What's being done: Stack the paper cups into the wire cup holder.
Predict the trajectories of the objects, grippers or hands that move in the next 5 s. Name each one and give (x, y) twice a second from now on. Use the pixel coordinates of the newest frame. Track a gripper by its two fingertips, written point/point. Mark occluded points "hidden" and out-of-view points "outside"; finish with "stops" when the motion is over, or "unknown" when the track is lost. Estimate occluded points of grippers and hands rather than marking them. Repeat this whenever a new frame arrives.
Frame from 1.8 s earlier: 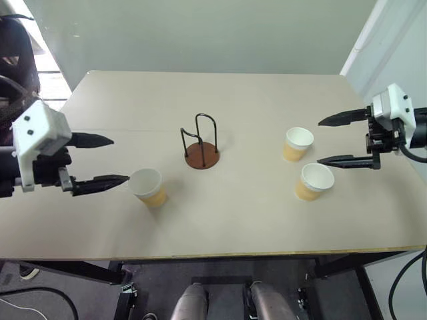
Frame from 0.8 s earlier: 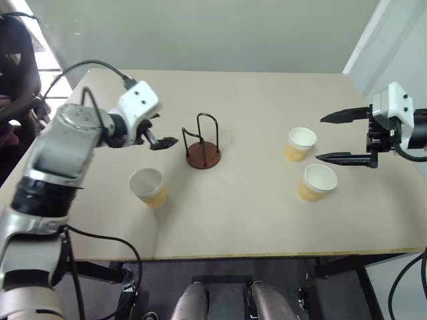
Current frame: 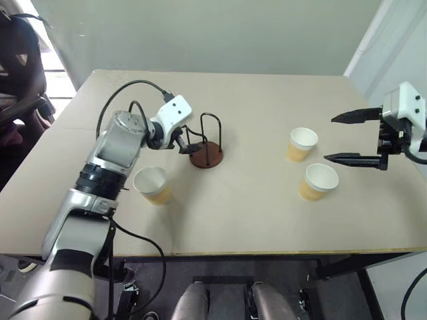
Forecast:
wire cup holder with wooden base: (205, 145) (207, 145) (208, 145) (219, 145) (233, 180) (244, 211) (250, 216) (252, 216) (253, 216) (251, 216) (249, 216)
yellow and white paper cup: (153, 186) (155, 185) (157, 185) (159, 185) (161, 184) (162, 183) (163, 183) (162, 184) (161, 185) (158, 186) (156, 186)
left gripper: (186, 126)/(202, 147) (192, 128)/(207, 148) (200, 135)/(205, 143) (213, 137)/(215, 141) (229, 167)/(229, 171) (242, 194)/(240, 199) (249, 198)/(247, 206) (250, 190)/(246, 211) (233, 178)/(230, 209) (178, 161)/(178, 198) (149, 153)/(152, 194)
right gripper: (331, 120)/(324, 157) (336, 122)/(327, 158) (340, 123)/(331, 160) (346, 121)/(335, 158) (347, 122)/(337, 160) (348, 125)/(337, 162) (352, 125)/(340, 162) (351, 126)/(339, 164) (347, 131)/(337, 168) (329, 155)/(326, 189) (318, 169)/(318, 199)

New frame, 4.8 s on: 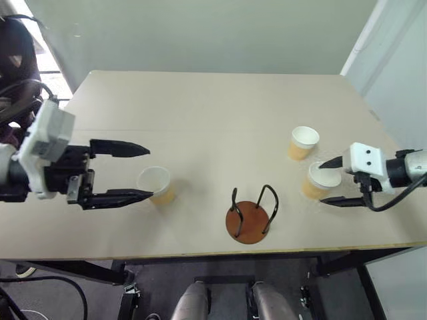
wire cup holder with wooden base: (250, 216) (248, 217) (247, 217) (244, 217) (242, 218) (240, 218) (239, 218) (239, 219) (238, 219) (238, 219) (233, 219)
yellow and white paper cup: (321, 181) (318, 180) (315, 179) (295, 162) (271, 179) (252, 192) (247, 201) (243, 210) (241, 214) (241, 214) (236, 214)
yellow and white paper cup: (303, 143) (301, 143) (300, 142) (297, 141) (295, 142) (294, 142) (294, 142) (293, 141) (294, 141) (295, 141) (278, 127)
yellow and white paper cup: (157, 186) (154, 187) (152, 188) (149, 189) (147, 189) (146, 189) (144, 189) (142, 189) (141, 189) (141, 189) (137, 193)
left gripper: (151, 153)/(153, 194) (145, 153)/(150, 195) (140, 153)/(147, 196) (142, 153)/(149, 196) (147, 154)/(153, 196) (150, 155)/(155, 196) (149, 156)/(154, 198) (147, 157)/(154, 199) (145, 157)/(152, 199) stops
right gripper: (318, 167)/(320, 201) (319, 173)/(316, 197) (319, 180)/(312, 193) (306, 165)/(297, 178) (279, 183)/(273, 197) (258, 198)/(254, 212) (269, 169)/(266, 188) (281, 140)/(279, 164) (288, 133)/(287, 156) (295, 142)/(292, 153) (301, 124)/(284, 147)

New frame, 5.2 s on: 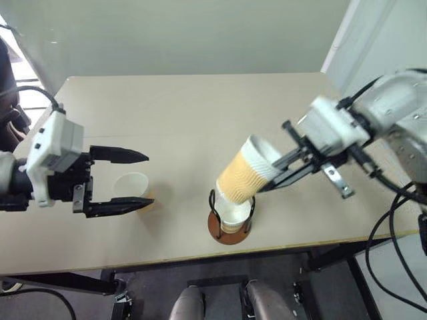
wire cup holder with wooden base: (230, 217) (230, 217) (231, 217) (231, 217) (232, 217) (233, 217) (233, 217) (236, 217) (239, 217) (244, 218) (246, 219)
yellow and white paper cup: (233, 212) (232, 213) (233, 213) (233, 212) (234, 212) (234, 212) (235, 212) (237, 212) (241, 212) (246, 213) (250, 214)
yellow and white paper cup: (248, 170) (241, 177) (238, 189) (235, 201) (234, 207) (234, 207) (235, 208) (237, 207) (241, 207) (247, 208) (251, 210)
yellow and white paper cup: (135, 192) (133, 193) (133, 193) (133, 193) (134, 193) (135, 193) (136, 192) (145, 185) (204, 142) (234, 159) (246, 176)
left gripper: (149, 159)/(155, 200) (150, 163)/(155, 204) (148, 163)/(154, 204) (147, 162)/(153, 203) (132, 173)/(138, 211) (128, 182)/(132, 216) (140, 189)/(141, 214) (147, 187)/(153, 200) (197, 144)/(206, 162) (224, 163)/(228, 181) (236, 181)/(236, 195)
right gripper: (272, 165)/(258, 191) (255, 177)/(246, 196) (248, 181)/(251, 207) (241, 186)/(257, 218) (267, 131)/(284, 178) (298, 107)/(307, 157) (315, 115)/(316, 158) (326, 112)/(324, 156) (341, 112)/(334, 158) (353, 115)/(341, 163) (358, 121)/(344, 171)

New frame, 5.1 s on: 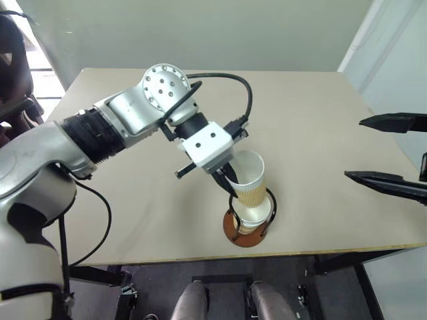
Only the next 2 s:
yellow and white paper cup: (248, 178) (250, 179) (252, 197) (253, 207) (248, 207)
left gripper: (238, 183)/(238, 197) (240, 185)/(239, 199) (254, 196)/(236, 211) (273, 163)/(239, 196) (197, 134)/(188, 170)
right gripper: (359, 123)/(344, 173) (360, 124)/(344, 173) (365, 124)/(348, 174) (363, 128)/(348, 177) (350, 133)/(343, 177)

